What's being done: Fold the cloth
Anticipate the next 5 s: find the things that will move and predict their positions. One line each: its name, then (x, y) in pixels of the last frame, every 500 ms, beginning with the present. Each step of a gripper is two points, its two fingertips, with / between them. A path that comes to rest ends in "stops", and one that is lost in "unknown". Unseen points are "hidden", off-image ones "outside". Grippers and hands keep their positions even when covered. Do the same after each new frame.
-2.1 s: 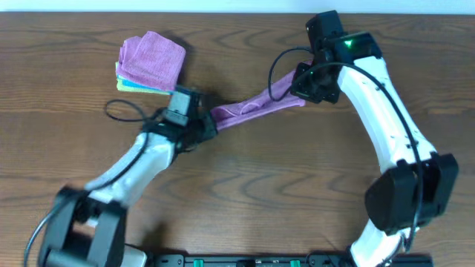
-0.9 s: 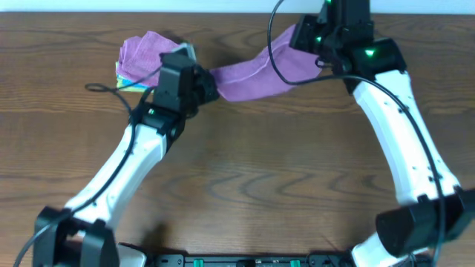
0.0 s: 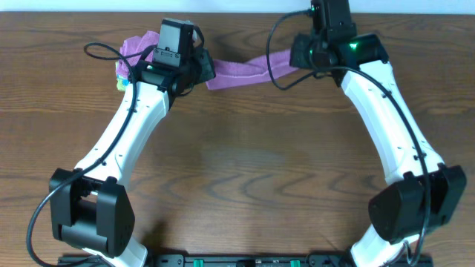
purple cloth: (249, 72) (256, 88) (260, 109) (265, 130) (267, 144) (267, 145) (267, 145) (267, 145) (267, 145) (265, 144) (262, 140)
robot's left gripper: (206, 67)/(207, 67) (209, 101)/(210, 101) (212, 138)/(213, 138) (220, 178)/(221, 177) (209, 176)/(224, 173) (201, 174)/(225, 170) (202, 166)/(228, 162) (204, 166)/(230, 161) (201, 162)/(225, 156) stops
robot's right gripper: (302, 57)/(302, 57) (309, 88)/(309, 88) (310, 135)/(310, 135) (308, 170)/(308, 170) (301, 166)/(323, 169) (274, 119)/(297, 123) (246, 112)/(262, 117) (240, 104)/(255, 109) (240, 100)/(253, 105) (229, 104)/(241, 107) (222, 86)/(234, 88)

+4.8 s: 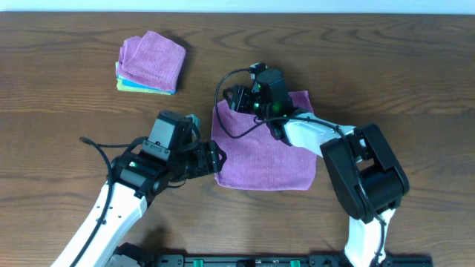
purple cloth: (263, 142) (260, 136) (259, 135) stops
robot's left gripper: (201, 163)/(225, 157) (201, 162)/(225, 156) (200, 161)/(224, 156) (200, 161)/(225, 156) (200, 160)/(225, 156) (200, 159)/(225, 155) (190, 158)/(214, 152) (186, 175)/(206, 167) (194, 188)/(213, 175) (199, 181)/(215, 165) (215, 170)/(228, 158)
robot's right gripper: (224, 92)/(235, 95) (216, 92)/(231, 96) (207, 85)/(225, 88) (207, 92)/(224, 96) (203, 96)/(218, 100) (202, 82)/(218, 84) (225, 84)/(242, 89) (288, 123)/(318, 124) (299, 173)/(324, 182) (299, 166)/(320, 180) (298, 165)/(319, 180)

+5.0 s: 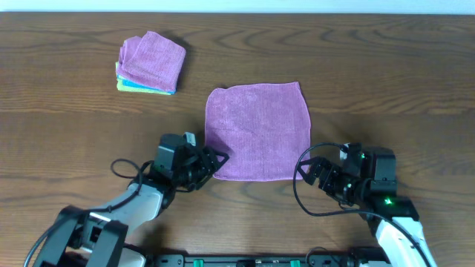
purple cloth: (258, 133) (258, 133) (258, 133) (258, 133) (258, 133) (258, 153) (259, 145) (261, 133) (263, 127) (263, 125) (263, 122)
robot's left gripper: (215, 170)/(228, 158) (220, 167)/(220, 166) (221, 168)/(221, 167) (222, 169)/(222, 169) (220, 171)/(221, 170) (219, 190)/(219, 189) (215, 179)/(215, 178) (215, 145)/(215, 144) (216, 123)/(217, 123) (214, 116)/(215, 116) (214, 114)/(215, 113)
robot's right gripper: (298, 165)/(319, 180) (298, 167)/(319, 181) (296, 160)/(316, 174) (286, 158)/(299, 166) (293, 166)/(293, 166) (293, 185)/(293, 185) (300, 168)/(300, 168) (302, 148)/(302, 148) (303, 125)/(303, 125) (301, 115)/(301, 115) (299, 112)/(299, 112)

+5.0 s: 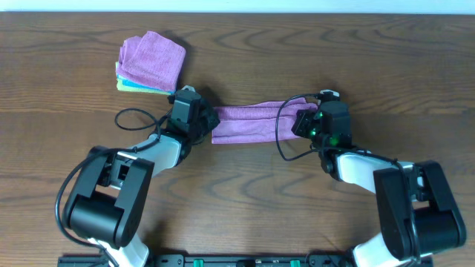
purple cloth: (263, 122) (263, 122) (263, 122) (263, 122) (263, 122) (263, 122) (263, 121) (262, 120) (257, 121) (245, 120) (234, 122)
robot's left gripper: (214, 114)/(215, 113) (207, 116)/(219, 107) (200, 115)/(218, 104) (207, 110)/(222, 101) (232, 111)/(232, 110) (229, 120)/(230, 120) (229, 120)/(229, 120) (228, 121)/(229, 121) (228, 122)/(229, 121) (227, 121)/(227, 121) (221, 120)/(222, 119)
robot's right gripper: (299, 112)/(299, 112) (295, 109)/(309, 113) (300, 114)/(319, 121) (307, 134)/(326, 149) (305, 134)/(324, 154) (299, 127)/(316, 146) (298, 113)/(313, 130) (304, 114)/(304, 114) (293, 112)/(293, 112) (271, 106)/(271, 106) (254, 110)/(254, 110)

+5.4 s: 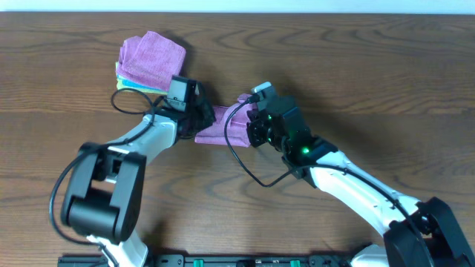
robot's left gripper: (211, 116)/(212, 115) (201, 107)/(202, 107) (181, 108)/(181, 108) (168, 105)/(168, 105) (166, 103)/(167, 103) (166, 103)/(167, 103) (166, 103)/(167, 103) (157, 95)/(158, 94) (148, 93)/(149, 92) (149, 92)/(150, 92) (152, 93)/(156, 90)
robot's right gripper: (247, 114)/(247, 114) (240, 112)/(240, 112) (233, 110)/(233, 110) (215, 121)/(215, 121) (207, 124)/(207, 124) (199, 127)/(208, 119) (190, 125)/(204, 113) (189, 135)/(200, 125) (180, 154)/(191, 143) (170, 127)/(185, 114) (193, 108)/(208, 101)

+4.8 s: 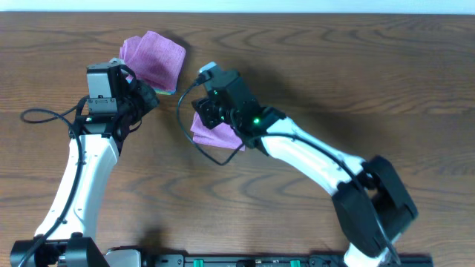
purple cloth: (220, 125) (220, 125) (221, 124) (223, 123) (223, 123) (223, 123) (223, 123) (228, 120) (236, 115) (241, 108) (232, 94)
robot's left gripper: (150, 92)/(153, 90) (153, 94)/(158, 89) (152, 97)/(166, 87) (162, 100)/(181, 86) (170, 117)/(187, 101) (183, 143)/(196, 124) (198, 151)/(211, 125) (209, 139)/(216, 118) (222, 122)/(222, 122) (226, 120)/(226, 120) (216, 68)/(216, 68)
robot's right gripper: (193, 104)/(208, 96) (191, 112)/(206, 107) (188, 117)/(204, 112) (213, 95)/(245, 84) (276, 127)/(315, 114) (329, 198)/(368, 184) (333, 197)/(372, 184) (333, 197)/(372, 184) (326, 205)/(362, 189) (324, 218)/(359, 204) (323, 220)/(359, 207)

